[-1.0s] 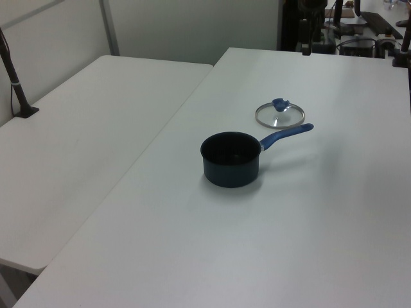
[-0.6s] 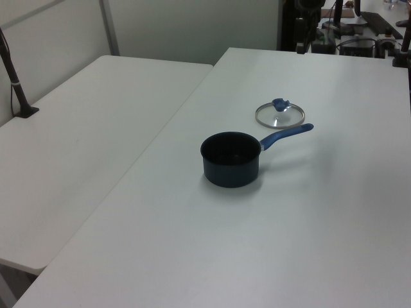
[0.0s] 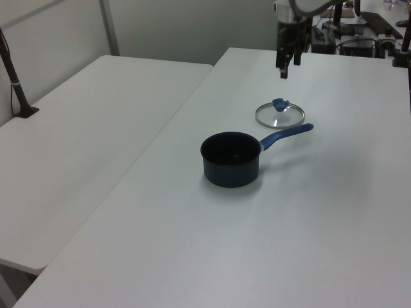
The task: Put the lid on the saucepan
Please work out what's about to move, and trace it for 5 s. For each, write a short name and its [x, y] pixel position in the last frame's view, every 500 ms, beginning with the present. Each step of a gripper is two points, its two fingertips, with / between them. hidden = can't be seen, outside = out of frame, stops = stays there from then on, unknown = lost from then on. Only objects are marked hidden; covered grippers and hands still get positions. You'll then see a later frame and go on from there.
glass lid with blue knob: [280, 114] [280, 114] [280, 115] [279, 109] [270, 101] [251, 113] [240, 134] [236, 144] [233, 147] [228, 147] [227, 144]
gripper: [297, 67]/[285, 79] [291, 92]/[275, 104] [287, 102]/[273, 113] [283, 104]/[273, 112] [281, 82]/[272, 90] [251, 102]/[243, 112] [244, 121]/[238, 132] [239, 130]/[232, 142] [237, 134]/[230, 146] [231, 136]/[224, 147] [230, 132]/[223, 144]

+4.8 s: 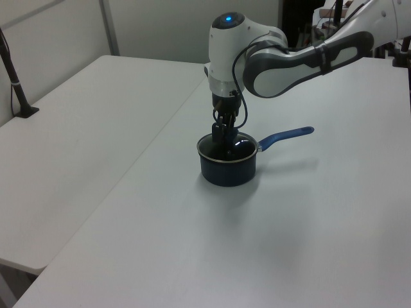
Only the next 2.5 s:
gripper: [230, 133]/[223, 145] [230, 129]/[224, 141] [230, 126]/[225, 139] [230, 113]/[220, 133] [261, 66]/[246, 79] [304, 43]/[288, 54]

